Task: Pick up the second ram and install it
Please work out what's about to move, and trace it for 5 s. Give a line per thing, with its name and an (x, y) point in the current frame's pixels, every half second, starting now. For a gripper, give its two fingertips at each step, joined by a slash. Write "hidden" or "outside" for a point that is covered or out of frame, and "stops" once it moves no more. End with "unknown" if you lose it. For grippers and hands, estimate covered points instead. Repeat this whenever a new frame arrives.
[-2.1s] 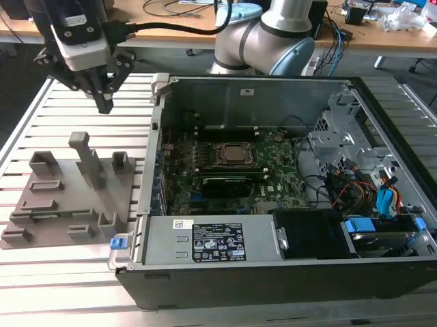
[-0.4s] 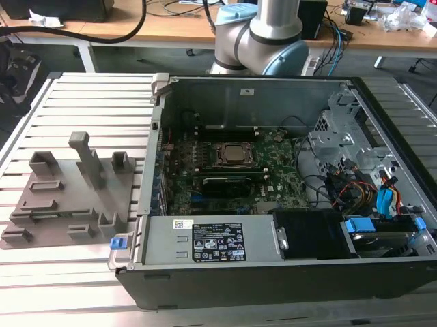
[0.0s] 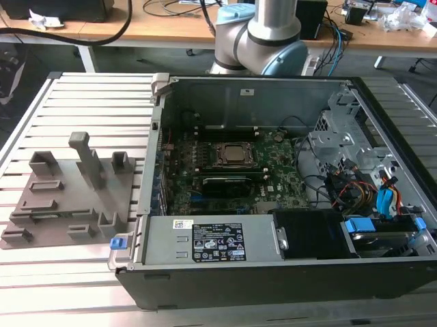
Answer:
black two-finger gripper: (3, 117)/(8, 115) outside outside outside outside outside outside outside outside (3, 153)/(8, 151) (5, 160)/(10, 157)

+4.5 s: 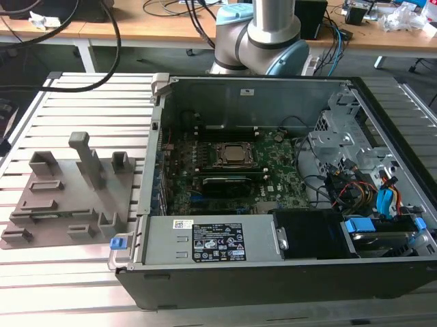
black two-finger gripper: (3, 153)/(8, 151) (5, 160)/(10, 157) (8, 165)/(13, 161) (14, 168)/(19, 165) (20, 171)/(24, 168) (25, 175)/(29, 172) (29, 177)/(33, 174) stops

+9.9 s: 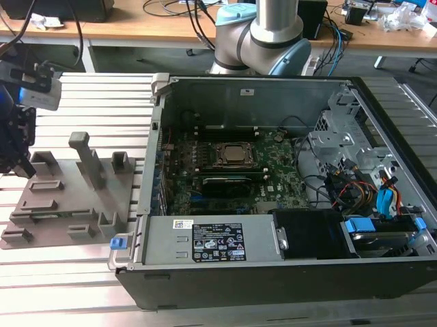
black two-finger gripper: (28, 178)/(32, 174) (28, 178)/(32, 174) (28, 178)/(31, 174) (27, 178)/(31, 174) (27, 178)/(31, 174) (26, 180)/(30, 176) (26, 181)/(29, 176) (25, 184)/(31, 175) (24, 187)/(33, 175) (26, 189)/(34, 177) (27, 190)/(35, 178)

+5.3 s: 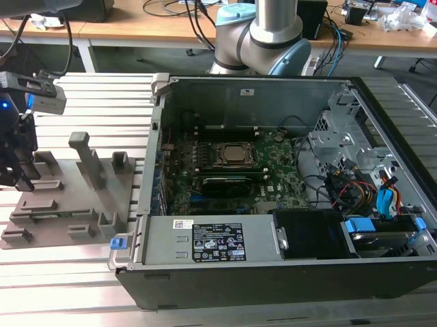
black two-finger gripper: (27, 191)/(36, 178) (29, 193)/(37, 181) (31, 195)/(39, 184) (33, 198)/(40, 186) (35, 200)/(42, 189) (36, 203)/(44, 192) (38, 206)/(45, 194) (39, 211)/(47, 200) (42, 216)/(49, 204) (48, 219)/(53, 208) (50, 220)/(55, 210)

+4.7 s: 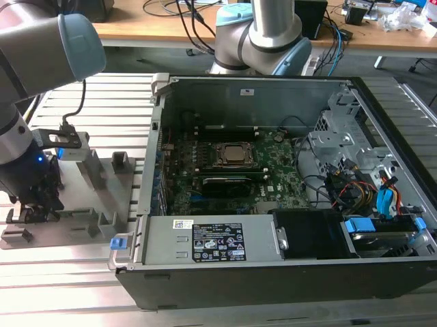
green RAM stick: (53, 215) (53, 215) (53, 215) (53, 215) (53, 215) (53, 215) (52, 214) (50, 213) (48, 210) (47, 208) (45, 206)
black two-finger gripper: (50, 221)/(55, 209) (51, 220)/(55, 210) (51, 219)/(55, 212) (52, 218)/(54, 213) (53, 217)/(54, 214) (53, 217)/(54, 214) (52, 216)/(53, 213) (50, 215)/(51, 211) (48, 212)/(50, 209) (47, 210)/(48, 207) (45, 208)/(46, 204)

